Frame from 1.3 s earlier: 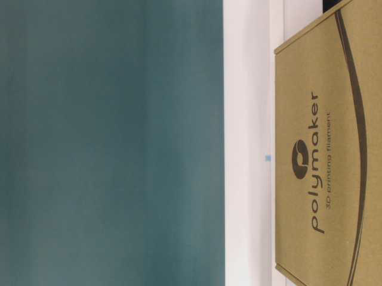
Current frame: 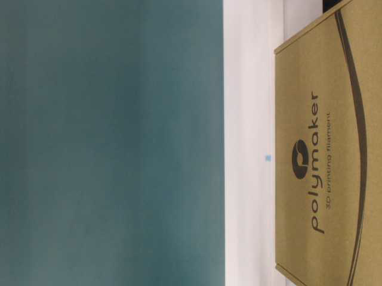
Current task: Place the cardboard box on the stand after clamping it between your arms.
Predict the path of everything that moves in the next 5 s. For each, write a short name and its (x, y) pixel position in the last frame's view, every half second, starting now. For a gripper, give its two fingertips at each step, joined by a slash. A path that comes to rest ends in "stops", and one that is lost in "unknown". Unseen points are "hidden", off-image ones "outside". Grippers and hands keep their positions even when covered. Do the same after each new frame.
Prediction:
brown cardboard box: (355, 159) (355, 159) (355, 160) (351, 165) (239, 156) (197, 160) (201, 158) (214, 158) (218, 157) (222, 155) (226, 153)
left gripper: outside outside outside outside outside outside (200, 285)/(200, 281) (211, 269)/(209, 266) (210, 271)/(208, 267) (209, 272)/(207, 268) (208, 273)/(207, 269)
right gripper: outside outside outside (349, 19)/(346, 25) (239, 11)/(236, 17) (198, 16)/(195, 22) (204, 34)/(201, 40) (227, 43)/(222, 49) (223, 42)/(219, 48) (220, 41)/(216, 48) (217, 41)/(214, 47)

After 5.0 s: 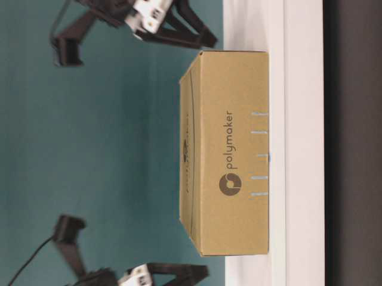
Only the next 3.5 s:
right gripper: (217, 41)/(214, 47) (170, 15)/(166, 20) outside outside outside outside outside outside

